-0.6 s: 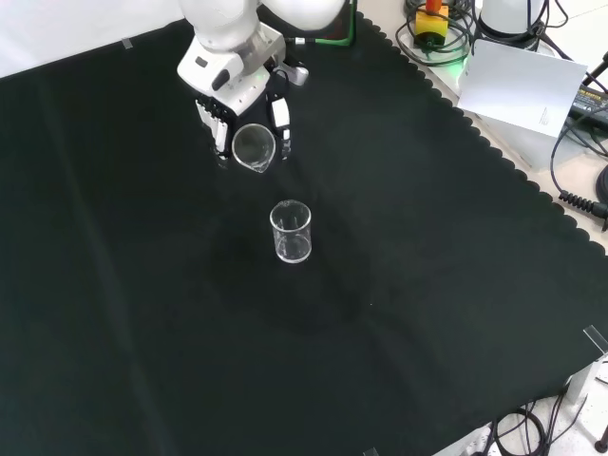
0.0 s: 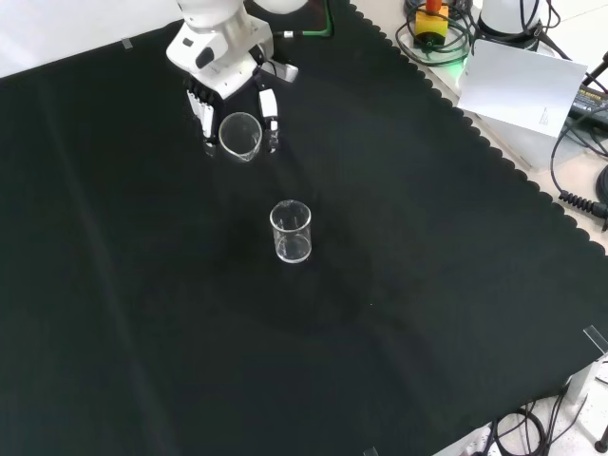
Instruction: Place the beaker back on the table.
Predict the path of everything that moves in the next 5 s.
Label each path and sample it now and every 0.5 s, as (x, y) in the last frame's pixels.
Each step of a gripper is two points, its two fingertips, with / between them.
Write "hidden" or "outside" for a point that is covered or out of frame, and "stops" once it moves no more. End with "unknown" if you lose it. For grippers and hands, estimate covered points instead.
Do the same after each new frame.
clear glass beaker: (240, 139) (233, 139) (226, 140) (219, 141) (219, 147) (219, 154) (220, 165) stops
robot gripper: (211, 155)/(273, 151) (205, 153)/(264, 151) (199, 151)/(255, 150) (193, 149)/(246, 150) (194, 156)/(245, 157) (192, 163)/(244, 163) (194, 174)/(246, 175) (195, 175)/(247, 176) (194, 174)/(245, 174) stops

